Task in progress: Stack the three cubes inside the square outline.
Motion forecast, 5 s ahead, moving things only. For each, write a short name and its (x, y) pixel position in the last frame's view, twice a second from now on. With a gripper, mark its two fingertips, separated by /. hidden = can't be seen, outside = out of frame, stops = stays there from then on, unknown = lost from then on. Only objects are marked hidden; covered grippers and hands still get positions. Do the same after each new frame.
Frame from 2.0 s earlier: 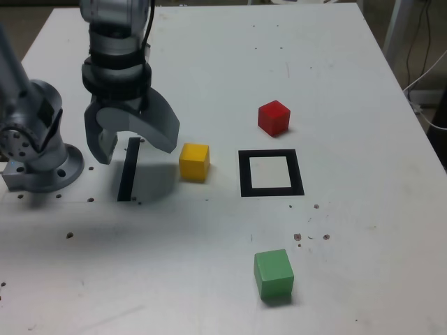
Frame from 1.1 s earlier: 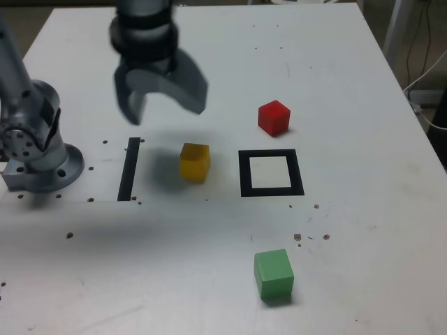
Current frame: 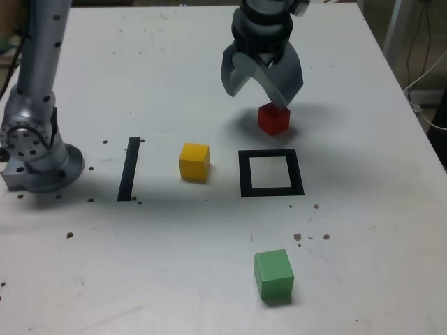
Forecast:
red cube: (274, 118) (274, 118) (269, 114) (267, 109) (260, 107) (253, 131) (259, 146) (268, 157) (272, 161) stops
gripper: (286, 115)/(243, 90) (280, 126)/(250, 108) (277, 129)/(253, 116) (266, 122)/(255, 116) (257, 114)/(249, 111) (249, 142)/(239, 141) (258, 157)/(248, 156) (277, 169)/(261, 168) (311, 168)/(252, 164) (292, 133)/(228, 127) (221, 138)/(160, 125)

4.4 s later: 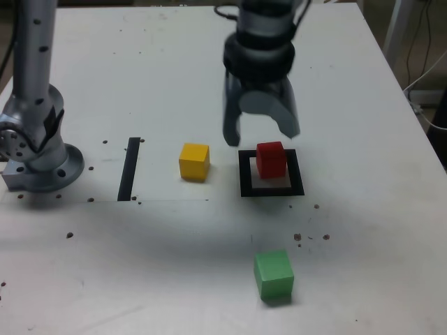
yellow cube: (194, 162) (194, 162) (194, 162) (194, 162) (196, 161) (212, 151) (244, 131) (265, 128) (274, 133) (274, 137) (271, 142)
gripper: (301, 141)/(239, 137) (228, 133)/(167, 121) (221, 157)/(164, 147) (213, 167)/(177, 160) (208, 172)/(185, 168) (191, 160)/(186, 159) (223, 131)/(218, 131) (263, 132)/(258, 132) (270, 140)/(263, 140) (277, 145)/(262, 144) (298, 150)/(256, 148)

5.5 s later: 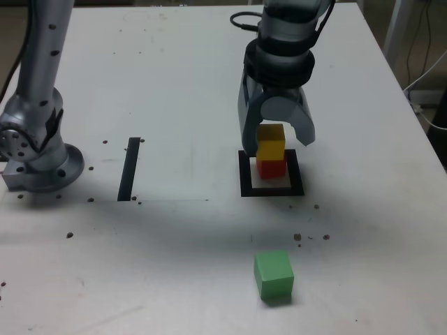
green cube: (274, 274) (274, 274) (274, 274) (274, 274) (274, 274) (274, 274) (275, 275) (260, 251) (264, 163) (256, 112) (259, 109)
gripper: (314, 146)/(254, 143) (308, 131)/(244, 130) (289, 180)/(214, 178) (297, 243)/(220, 244) (306, 267)/(238, 272) (293, 281)/(253, 283) (271, 280)/(258, 281) (249, 263)/(249, 263) (259, 163)/(259, 163) (244, 108)/(244, 108) (258, 121)/(257, 121)

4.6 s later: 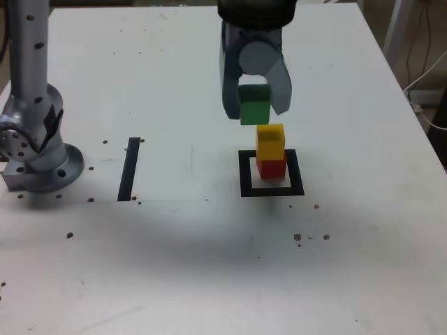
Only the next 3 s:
green cube: (254, 105) (260, 110) (265, 116) (270, 121) stops
gripper: (245, 111)/(245, 111) (263, 122)/(260, 122) (276, 125)/(260, 124) (303, 129)/(257, 127) (320, 123)/(255, 122) (294, 119)/(225, 117) (214, 113)/(146, 109)

